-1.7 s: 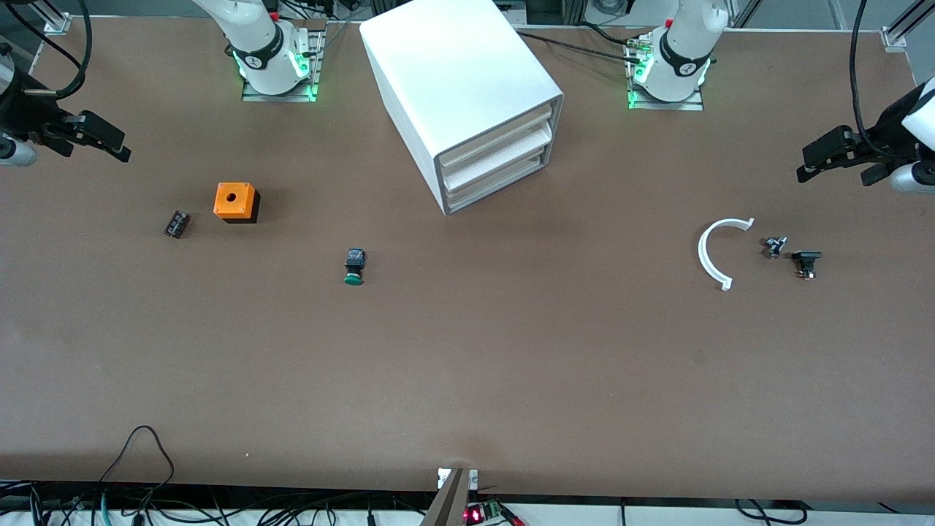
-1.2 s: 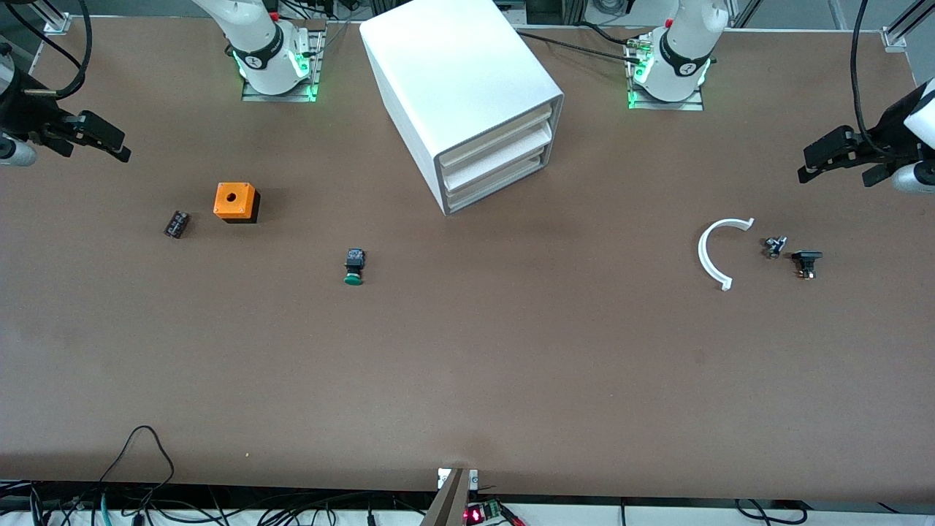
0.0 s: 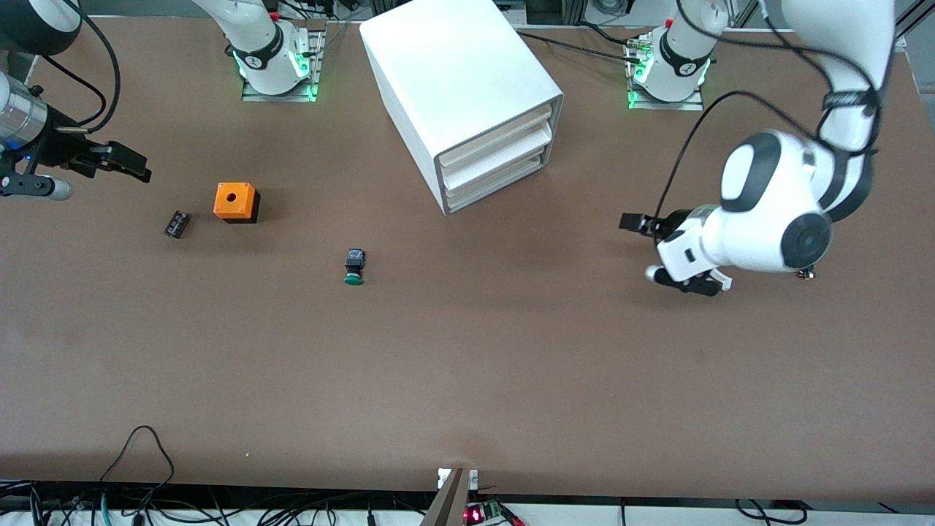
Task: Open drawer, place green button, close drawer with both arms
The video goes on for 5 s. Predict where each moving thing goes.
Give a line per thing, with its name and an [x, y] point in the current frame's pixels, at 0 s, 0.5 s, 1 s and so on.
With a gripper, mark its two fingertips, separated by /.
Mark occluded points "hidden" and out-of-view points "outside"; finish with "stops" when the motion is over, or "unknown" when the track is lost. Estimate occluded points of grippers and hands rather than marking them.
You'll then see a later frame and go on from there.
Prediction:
white bottom drawer: [472, 150] [472, 150] [472, 150] [472, 150] [479, 158] [501, 184] [517, 207] stops
green push button: [355, 266] [355, 266] [355, 266] [355, 266] [355, 266] [355, 266] [355, 266] [355, 266] [354, 271] [352, 282] [350, 294]
robot's left gripper: [621, 223]/[659, 234] [552, 211]/[576, 219] [520, 174]/[537, 184] [507, 155]/[523, 165] [502, 155]/[507, 158] [535, 211]/[538, 213] [552, 237]/[561, 241] [564, 249]/[585, 263] [615, 257]/[638, 270] [688, 244]/[723, 265] [772, 203]/[824, 221]
robot's right gripper: [95, 173]/[146, 178] [157, 229]/[206, 229] [227, 258]/[270, 254] [309, 262]/[350, 264] [323, 266]/[361, 270] [331, 267]/[370, 267] [332, 267]/[369, 267] [336, 267]/[366, 267] [341, 265]/[360, 265] [343, 269]/[360, 269] [332, 285]/[352, 281]

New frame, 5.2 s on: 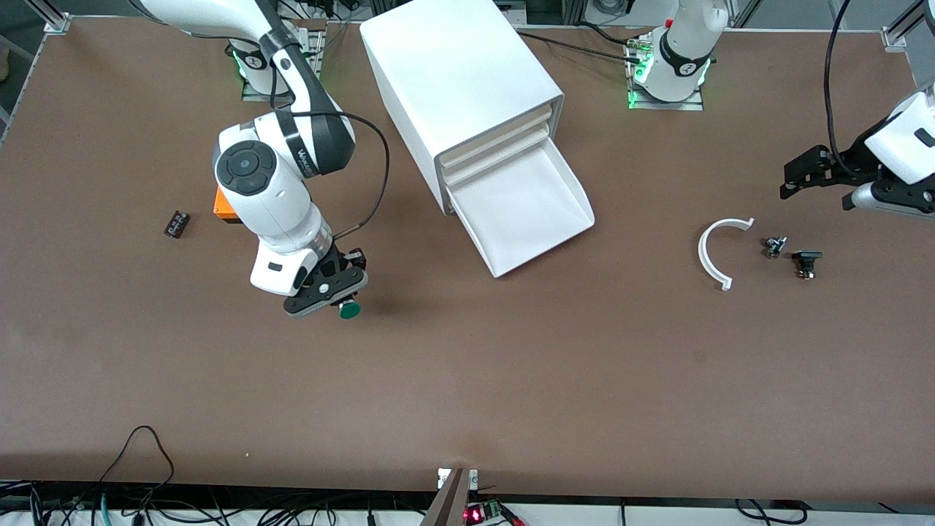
green push button: [349, 300] [417, 265] [477, 234] [503, 217] [514, 211] stops
robot's left gripper: [783, 194]/[841, 204] [796, 185]/[858, 188] [794, 187]/[856, 191] [794, 188]/[856, 191] [796, 189]/[859, 192] [793, 195]/[854, 199] [789, 208]/[850, 212] [784, 225]/[844, 229] [720, 258]/[772, 253] [645, 283]/[688, 270] [597, 285]/[633, 268]
robot's right gripper: [331, 302]/[351, 292] [410, 274]/[420, 254] [469, 247]/[470, 227] [505, 225]/[501, 208] [517, 219]/[512, 204] [514, 221]/[508, 206] [516, 225]/[508, 203] [525, 232]/[517, 195] [492, 256]/[499, 213] [395, 296]/[435, 261] [292, 264]/[344, 265]

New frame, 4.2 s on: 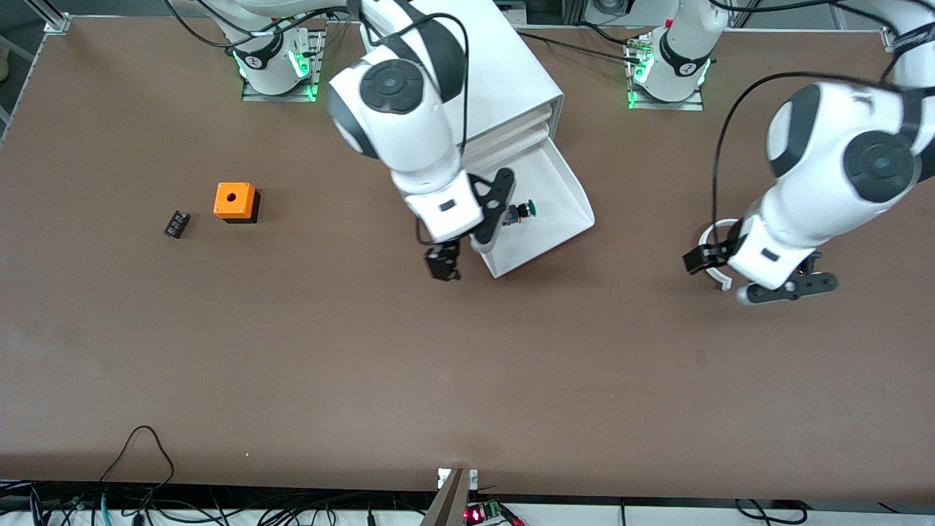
white bottom drawer: [519, 209] [519, 209] [519, 209] [517, 207] [496, 181] [476, 155] stops
robot's left gripper: [690, 269]/[739, 261] [623, 285]/[663, 270] [578, 285]/[612, 268] [534, 262]/[566, 245] [508, 228]/[541, 216] [491, 198]/[526, 189] [487, 189]/[522, 181] [487, 189]/[522, 181] [554, 242]/[588, 224] [668, 231]/[709, 209] [764, 187]/[816, 179]
robot's right gripper: [453, 278]/[472, 234] [350, 299]/[399, 275] [255, 257]/[306, 266] [113, 243]/[160, 264] [104, 210]/[157, 225] [79, 172]/[135, 183] [67, 172]/[124, 180] [51, 167]/[111, 171] [43, 166]/[104, 171] stops

